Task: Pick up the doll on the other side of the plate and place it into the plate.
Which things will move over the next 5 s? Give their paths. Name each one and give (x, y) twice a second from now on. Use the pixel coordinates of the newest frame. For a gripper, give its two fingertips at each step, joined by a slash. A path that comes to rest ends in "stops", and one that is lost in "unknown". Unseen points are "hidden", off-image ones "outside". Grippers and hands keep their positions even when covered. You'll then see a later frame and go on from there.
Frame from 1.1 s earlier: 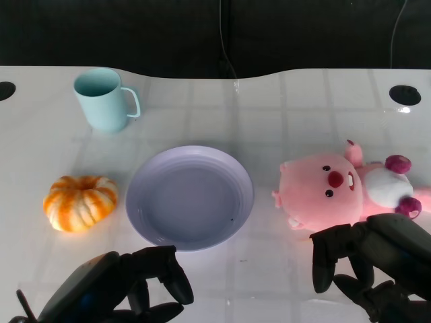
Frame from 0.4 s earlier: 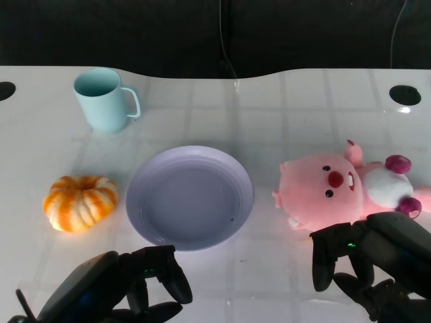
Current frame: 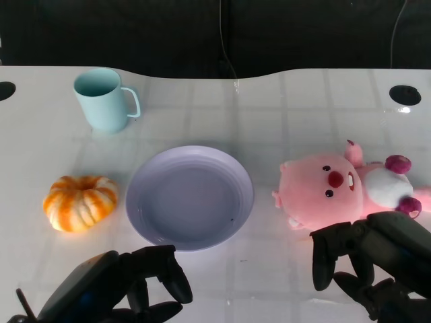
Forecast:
pink plush doll: (348, 192) (348, 192) (348, 192) (348, 192) (343, 186) (339, 180) (335, 174) (333, 173) (311, 159) (249, 144) (203, 160)
left gripper: (181, 306)/(189, 301) (179, 305)/(187, 300) (178, 305)/(187, 300) (181, 307)/(189, 301) (181, 309)/(189, 303) (181, 311)/(189, 305) (181, 313)/(189, 307) (180, 315)/(188, 309) (181, 319)/(188, 315) (187, 322)/(195, 322) (191, 322)/(200, 322)
right gripper: (335, 275)/(319, 289) (329, 249)/(299, 223) (331, 229)/(318, 140) (362, 225)/(345, 127) (358, 212)/(343, 133) (354, 199)/(340, 139) (350, 185)/(338, 145) (350, 184)/(336, 145) (333, 171)/(318, 133) (276, 153)/(259, 120) (229, 155)/(208, 123)

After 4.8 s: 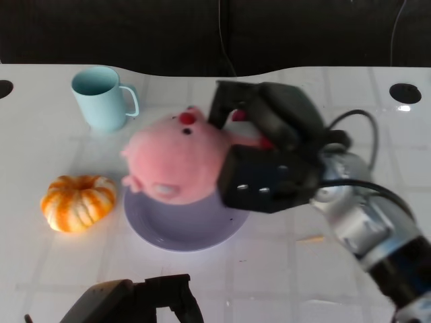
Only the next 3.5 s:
pink plush doll: (201, 153) (204, 170) (207, 187) (209, 201) stops
left gripper: (192, 322)/(201, 322) (189, 322)/(198, 321) (186, 322)/(195, 319) (185, 320)/(194, 316) (190, 314)/(198, 309) (188, 314)/(197, 309) (188, 316)/(197, 312) (184, 316)/(192, 312)
right gripper: (230, 152)/(211, 126) (228, 160)/(203, 120) (226, 168)/(195, 113) (239, 183)/(206, 118) (304, 220)/(278, 172) (341, 251)/(316, 242) (358, 263)/(338, 275) (349, 265)/(331, 276)

